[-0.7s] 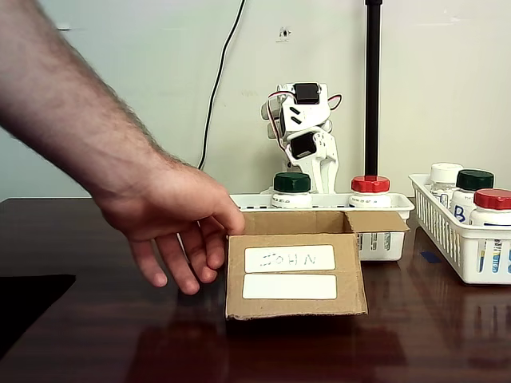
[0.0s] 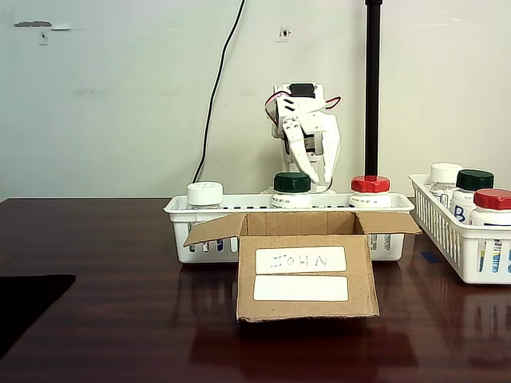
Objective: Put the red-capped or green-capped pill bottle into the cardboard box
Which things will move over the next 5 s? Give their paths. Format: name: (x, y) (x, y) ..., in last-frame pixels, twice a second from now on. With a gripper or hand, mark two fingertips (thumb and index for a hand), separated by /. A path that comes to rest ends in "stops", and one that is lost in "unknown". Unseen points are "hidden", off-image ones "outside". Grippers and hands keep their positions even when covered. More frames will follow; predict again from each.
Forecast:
red-capped pill bottle: (370, 216) (370, 216) (370, 216) (370, 216) (370, 216) (340, 205) (311, 193) (281, 181) (275, 225) (268, 239) (269, 245)
green-capped pill bottle marked B: (469, 212) (469, 212) (469, 212) (469, 212) (469, 212) (468, 196) (466, 179) (465, 163) (427, 90) (358, 103) (321, 158)
white robot gripper: (317, 182)/(327, 183) (364, 122)/(370, 119) (417, 99)/(421, 95) (480, 132)/(482, 131) (489, 172)/(502, 166) (486, 162)/(498, 156) (483, 152)/(494, 147) (480, 142)/(489, 137) (436, 60)/(458, 65) (353, 73)/(392, 83) (310, 133)/(355, 143)
human hand: outside outside outside (168, 105)/(150, 144) (283, 131)/(287, 144) (278, 139)/(286, 141) (274, 147)/(285, 139) (269, 155)/(283, 137) (264, 196)/(273, 180) (173, 198)/(196, 191) (93, 191)/(124, 194)

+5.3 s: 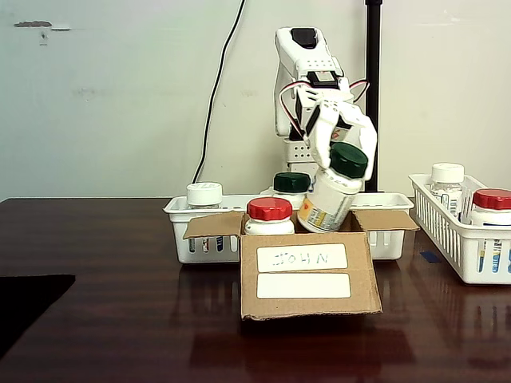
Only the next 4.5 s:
green-capped pill bottle marked B: (333, 190) (335, 204) (296, 226) (295, 226) hidden hidden hidden hidden hidden hidden
white robot gripper: (325, 168)/(367, 179) (330, 172)/(373, 184) (319, 119)/(361, 132) (327, 94)/(336, 96) (320, 131)/(329, 133) (315, 169)/(325, 171) (317, 194)/(331, 196) (315, 201)/(331, 203) (319, 202)/(329, 202) (321, 201)/(328, 201)
human hand: outside outside (113, 215)/(126, 272) (238, 219)/(241, 283) outside outside outside outside outside outside

